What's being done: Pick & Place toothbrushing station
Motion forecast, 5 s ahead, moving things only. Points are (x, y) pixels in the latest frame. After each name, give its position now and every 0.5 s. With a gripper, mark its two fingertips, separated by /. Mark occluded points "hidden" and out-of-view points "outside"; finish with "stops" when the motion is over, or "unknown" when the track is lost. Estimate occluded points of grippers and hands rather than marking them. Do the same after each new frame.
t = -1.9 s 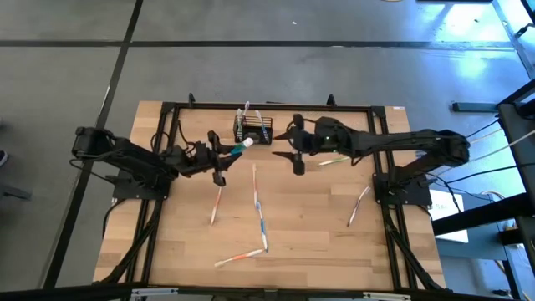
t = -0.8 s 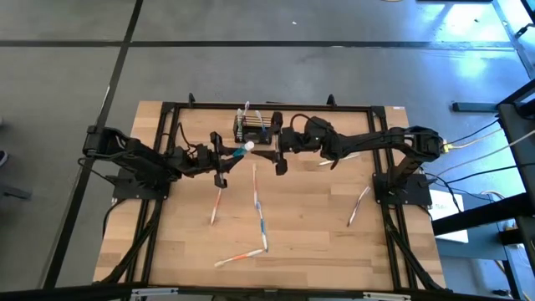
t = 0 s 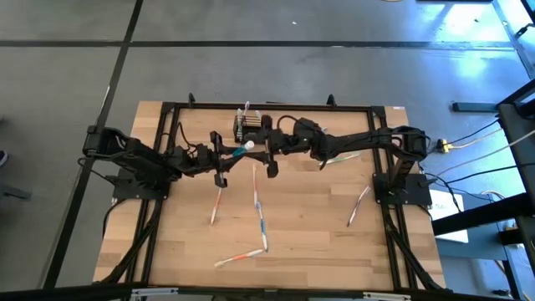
teal toothpaste tube with white cap: (241, 150) (241, 150) (241, 150) (240, 150) (240, 150) (242, 146) (248, 139) (254, 129) (253, 124) stops
robot's left gripper: (243, 149)/(244, 154) (243, 150)/(244, 155) (243, 149)/(243, 155) (243, 150)/(243, 155) (243, 149)/(244, 156) (242, 144)/(244, 151) (240, 138)/(244, 151) (243, 150)/(246, 164) (238, 147)/(244, 160) stops
robot's right gripper: (241, 153)/(240, 143) (241, 153)/(240, 146) (244, 152)/(243, 144) (244, 150)/(243, 143) (243, 148)/(243, 142) (244, 143)/(244, 138) (249, 136)/(251, 130) (257, 121)/(259, 117) (251, 118)/(254, 114) stops

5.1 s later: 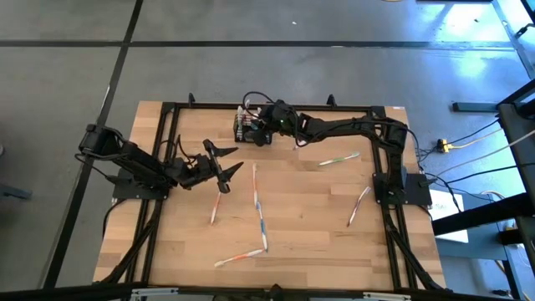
robot's right gripper: (252, 119)/(255, 116) (251, 123)/(254, 120) (249, 122)/(252, 118) (251, 122)/(254, 119) (249, 126)/(253, 123) (249, 126)/(253, 123) (249, 126)/(253, 122) (246, 125)/(252, 120) (243, 130)/(249, 124) (252, 132)/(256, 125) (283, 144)/(286, 136)

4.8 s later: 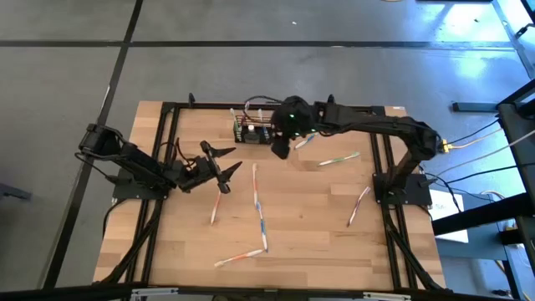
robot's left gripper: (236, 149)/(242, 162) (239, 155)/(244, 168) (242, 160)/(245, 174) (241, 160)/(245, 174) stops
robot's right gripper: (269, 140)/(272, 132) (300, 143)/(304, 135) (323, 147)/(329, 141) (338, 149)/(345, 145) (340, 153)/(348, 151) (339, 153)/(348, 153) (343, 159)/(351, 160) (342, 157)/(350, 160) (342, 157)/(349, 161) (341, 158)/(348, 162) (338, 154)/(339, 154)

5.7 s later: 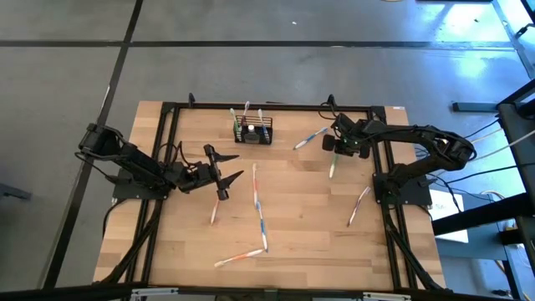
green and white toothbrush: (335, 159) (334, 158) (334, 158) (336, 157) (331, 153) (319, 146) (310, 139) (303, 129) (294, 112) (286, 108) (278, 108)
robot's right gripper: (336, 152)/(338, 153) (330, 142)/(338, 144) (334, 145)/(341, 145) (337, 144)/(339, 144) (330, 138)/(331, 138) (311, 128)/(312, 127) (304, 116)/(305, 115) (299, 108)/(299, 108) (294, 95)/(295, 94) (281, 86)/(282, 85) (271, 84)/(272, 83)

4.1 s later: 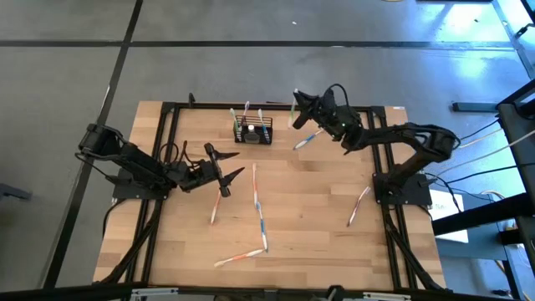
green and white toothbrush: (293, 109) (285, 108) (276, 108) (270, 109) (268, 113) (267, 116) (266, 120) stops
robot's right gripper: (295, 91)/(295, 91) (278, 84)/(279, 83) (270, 86)/(271, 85) (266, 94)/(267, 94) (265, 97)/(265, 97) (264, 100)/(265, 99) (263, 104)/(264, 103) (261, 107)/(264, 103) (261, 105)/(266, 97) (272, 105)/(277, 97) (288, 125)/(291, 115)

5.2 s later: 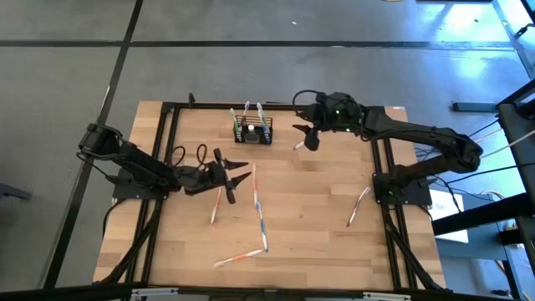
orange and white toothbrush: (217, 202) (217, 202) (217, 202) (217, 202) (217, 202) (217, 202) (217, 202) (217, 202) (211, 199) (210, 189) (221, 171)
robot's left gripper: (249, 164)/(251, 172) (254, 165)/(257, 171) (238, 152)/(242, 158) (224, 159)/(234, 168) (220, 173)/(230, 182) (212, 178)/(222, 187) (216, 181)/(226, 188) (214, 181)/(223, 185) (215, 181)/(218, 183) (217, 181)/(218, 182) (227, 164)/(228, 165)
robot's right gripper: (293, 126)/(296, 116) (305, 134)/(307, 124) (307, 127)/(311, 117) (307, 125)/(311, 116) (307, 126)/(311, 117) (307, 127)/(311, 119) (306, 129)/(310, 121) stops

